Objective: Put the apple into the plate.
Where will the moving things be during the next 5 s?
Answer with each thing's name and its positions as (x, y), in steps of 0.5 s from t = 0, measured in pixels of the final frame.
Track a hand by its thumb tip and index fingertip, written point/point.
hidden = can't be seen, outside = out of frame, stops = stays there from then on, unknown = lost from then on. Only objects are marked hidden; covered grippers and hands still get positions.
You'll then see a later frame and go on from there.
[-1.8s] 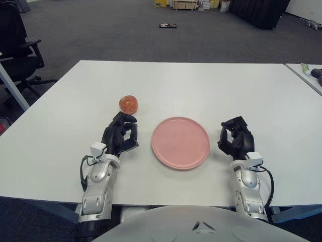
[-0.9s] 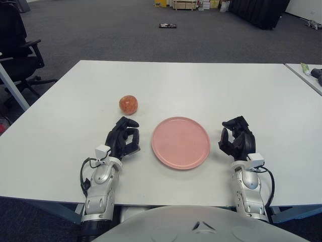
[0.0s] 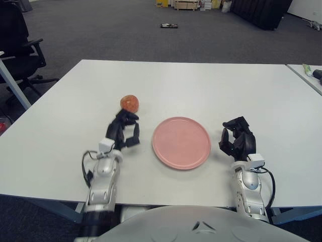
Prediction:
left robot hand: (137, 123)/(139, 118) (126, 90)/(124, 82) (138, 79)/(129, 48) (137, 87)/(132, 52) (136, 95)/(135, 59) (135, 102)/(133, 70) (134, 107)/(132, 77) (136, 110)/(132, 82) (137, 113)/(133, 86) (139, 114)/(135, 91) (137, 114)/(136, 92)
right robot hand: (225, 128)/(223, 124) (225, 130)/(223, 126) (222, 130)/(219, 127) (223, 129)/(221, 125) (224, 128)/(223, 124) (226, 128)/(225, 125) (227, 128)/(226, 125) (228, 129)/(227, 126) (229, 130)/(228, 127) (229, 130)/(228, 127) (231, 131)/(231, 128)

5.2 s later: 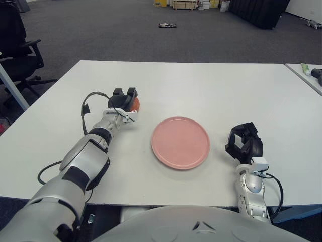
red apple: (130, 105) (129, 105) (127, 104) (126, 103) hidden hidden hidden hidden hidden (134, 95) (133, 100)
left robot hand: (136, 114)/(136, 93) (134, 114)/(137, 93) (132, 114)/(137, 95) (129, 114)/(136, 101) (129, 112)/(136, 102) (129, 107)/(136, 97) (132, 91)/(139, 85) (137, 81)/(144, 74) (135, 82)/(142, 76) (132, 84)/(137, 76) (128, 84)/(123, 70)

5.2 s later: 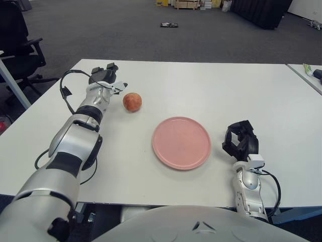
red apple: (132, 102) (131, 104) (132, 101) (134, 97) (135, 94) (134, 94) (134, 93) (134, 93) (136, 94) (138, 95) (140, 97)
left robot hand: (127, 85)/(117, 68) (133, 89)/(122, 69) (137, 94)/(129, 71) (141, 99)/(136, 78) (140, 103)/(137, 84) (138, 105)/(133, 84) (137, 106)/(131, 84) (138, 106)/(132, 83) (141, 106)/(136, 83) (143, 105)/(139, 83) (144, 105)/(143, 82)
right robot hand: (228, 130)/(228, 127) (231, 130)/(231, 128) (231, 131)/(231, 128) (231, 131)/(231, 128) (231, 131)/(231, 128) (231, 132)/(231, 129) (233, 134)/(232, 131) stops

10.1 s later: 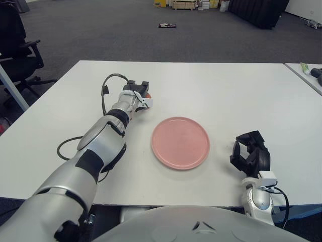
red apple: (142, 100) (142, 101) (141, 102) (136, 102) (131, 103) (128, 103) (129, 104) (131, 104) stops
left robot hand: (144, 107)/(148, 85) (142, 107)/(148, 87) (141, 107)/(147, 88) (135, 107)/(143, 88) (128, 107)/(136, 87) (126, 101)/(136, 83) (133, 87)/(143, 74) (140, 73)/(150, 65) (143, 70)/(152, 62) (139, 82)/(145, 68) (135, 95)/(138, 75)
right robot hand: (236, 141)/(236, 138) (236, 140)/(235, 137) (235, 139)/(235, 136) (234, 137)/(233, 135) (233, 135)/(232, 133) (232, 134)/(232, 131) stops

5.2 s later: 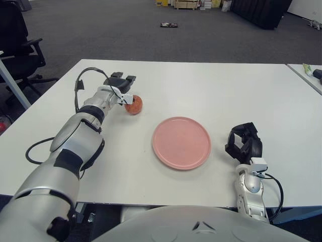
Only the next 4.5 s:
left robot hand: (134, 100)/(135, 78) (136, 100)/(133, 79) (140, 100)/(136, 81) (143, 100)/(139, 82) (142, 101)/(138, 83) (141, 102)/(137, 84) (139, 103)/(135, 85) (140, 103)/(137, 84) (142, 104)/(141, 86) (142, 106)/(144, 88)

